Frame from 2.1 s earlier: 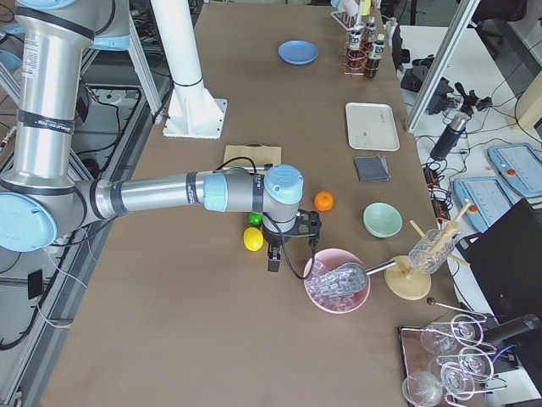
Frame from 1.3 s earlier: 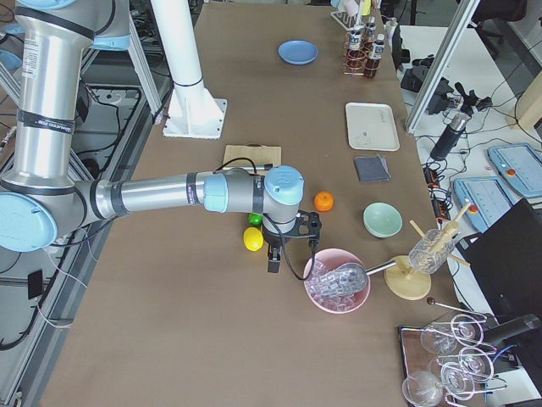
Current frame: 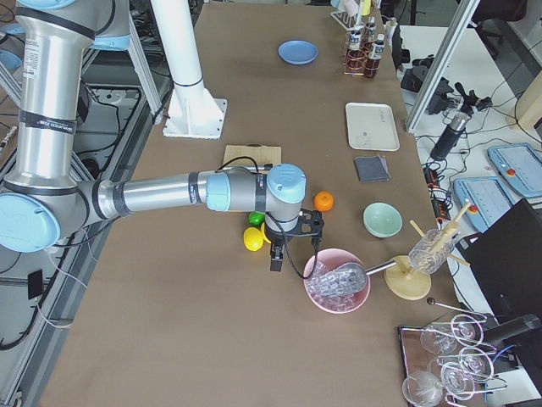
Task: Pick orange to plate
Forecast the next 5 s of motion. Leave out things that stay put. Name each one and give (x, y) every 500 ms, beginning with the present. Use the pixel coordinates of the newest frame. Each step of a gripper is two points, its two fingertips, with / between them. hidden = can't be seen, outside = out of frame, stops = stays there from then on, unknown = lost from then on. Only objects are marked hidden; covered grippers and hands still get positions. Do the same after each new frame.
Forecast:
blue plate: (298, 52) (298, 52) (298, 52) (298, 52) (298, 52) (298, 52) (298, 52) (299, 53) (299, 53) (309, 68) (316, 85)
robot's left gripper: outside outside outside (306, 2)/(303, 9) (300, 23)/(298, 28) (298, 31)/(296, 35) (300, 35)/(298, 39) (301, 41)/(300, 43) (301, 42)/(301, 43) (309, 50)/(309, 50) (316, 74)/(316, 74)
robot's right gripper: (277, 239)/(275, 267) (285, 235)/(285, 262) (299, 233)/(304, 259) (306, 201)/(307, 225) (307, 179)/(308, 201) stops

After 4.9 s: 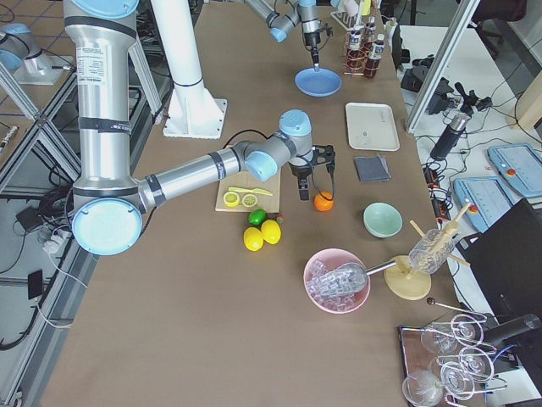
blue plate: (318, 81) (310, 98) (303, 114) (299, 122) stops
orange: (324, 201) (324, 201) (324, 201) (324, 201) (324, 201) (324, 202) (324, 202) (324, 189) (325, 166) (313, 136) (305, 120)
robot's left gripper: (315, 69)/(315, 69) (309, 93)/(309, 93) (297, 106)/(297, 107) (298, 94)/(298, 98) (308, 59)/(308, 64) (309, 54)/(309, 59) stops
robot's right gripper: (305, 177)/(306, 199) (304, 177)/(305, 199) (304, 177)/(305, 198) (314, 174)/(315, 194) (326, 178)/(328, 197) (324, 186)/(325, 204) (322, 193)/(323, 210) (322, 195)/(324, 209) (324, 163)/(324, 176) (316, 123)/(313, 134) (302, 116)/(299, 126)

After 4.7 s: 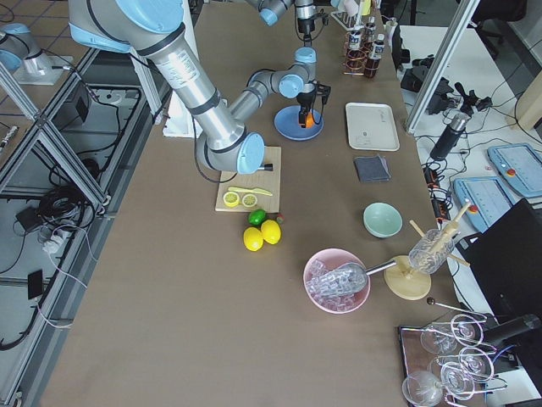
robot's left gripper: (308, 54)/(308, 60) (308, 54)/(308, 60) (308, 55)/(308, 60) (308, 53)/(308, 59) (315, 24)/(313, 30) outside outside outside outside stops
robot's right gripper: (308, 117)/(304, 127) (300, 117)/(297, 126) (300, 113)/(296, 125) (308, 100)/(303, 113) (317, 104)/(314, 118) (323, 126)/(324, 141) (318, 181)/(324, 201) (296, 237)/(302, 265) (272, 261)/(273, 291) stops

